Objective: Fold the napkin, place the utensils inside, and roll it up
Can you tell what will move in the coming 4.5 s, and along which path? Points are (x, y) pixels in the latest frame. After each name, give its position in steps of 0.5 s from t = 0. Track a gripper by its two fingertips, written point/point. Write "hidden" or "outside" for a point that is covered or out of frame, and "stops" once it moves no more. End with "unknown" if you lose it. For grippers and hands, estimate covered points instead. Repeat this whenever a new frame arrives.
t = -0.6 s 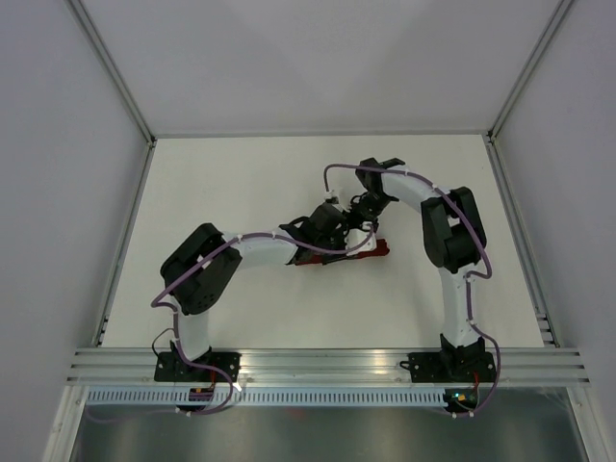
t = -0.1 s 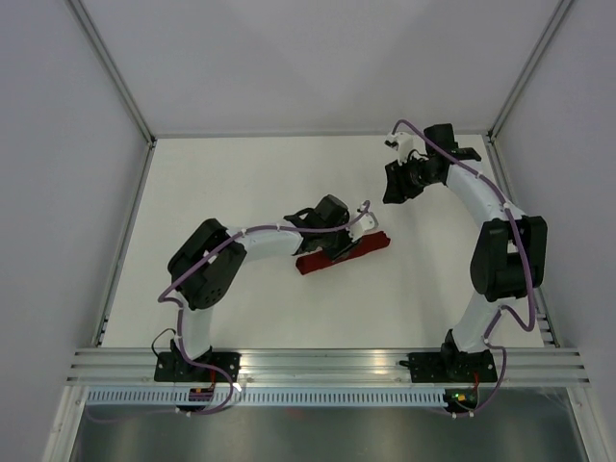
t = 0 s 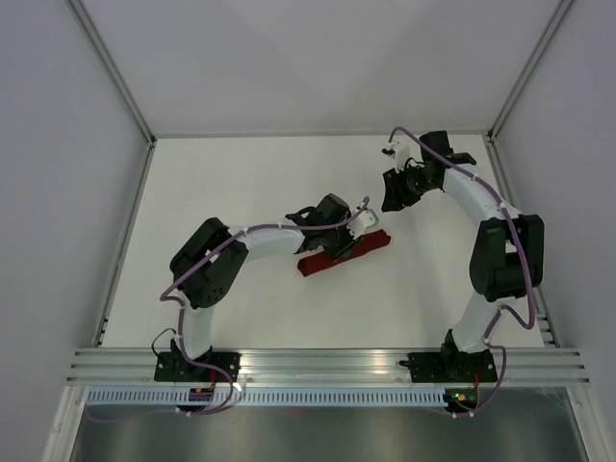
rolled dark red napkin: (344, 252) (348, 249) (354, 246) (359, 243) stops
robot's left gripper: (345, 248)/(349, 255) (349, 247)/(355, 252) (353, 245)/(362, 248) (356, 240)/(368, 243) (355, 237)/(369, 240) (352, 234)/(367, 237) (349, 232)/(367, 235) (353, 223)/(372, 228) (334, 193)/(354, 198) (280, 185)/(310, 193)
robot's right gripper: (383, 208)/(390, 204) (386, 226)/(388, 225) (380, 243)/(381, 242) (375, 226)/(376, 226) (370, 220)/(371, 219) (368, 218)/(368, 217) (368, 216)/(369, 215) (372, 211)/(376, 210) (390, 195)/(398, 193) (437, 159)/(464, 153)

